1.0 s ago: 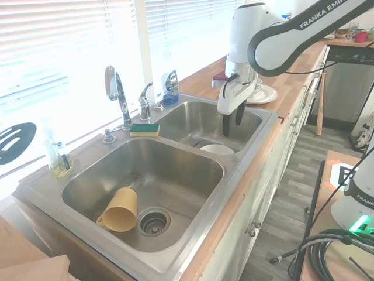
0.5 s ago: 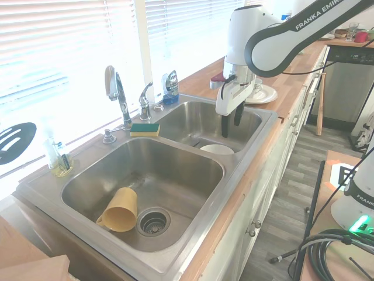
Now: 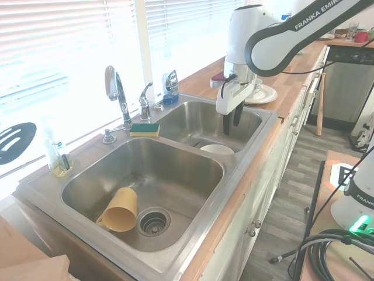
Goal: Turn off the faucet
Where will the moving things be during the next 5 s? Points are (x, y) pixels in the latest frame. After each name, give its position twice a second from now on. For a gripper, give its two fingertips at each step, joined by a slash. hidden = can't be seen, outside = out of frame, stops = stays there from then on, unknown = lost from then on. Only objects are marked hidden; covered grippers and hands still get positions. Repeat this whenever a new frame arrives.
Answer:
robot gripper with black fingers: (226, 135)/(236, 126) (223, 130)/(229, 125) (218, 124)/(220, 122) (185, 104)/(186, 104) (155, 81)/(157, 81) (149, 85)/(151, 85) (143, 90)/(145, 89) (146, 87)/(148, 86) (148, 90)/(150, 89) (157, 99)/(159, 99) (169, 104)/(171, 103)

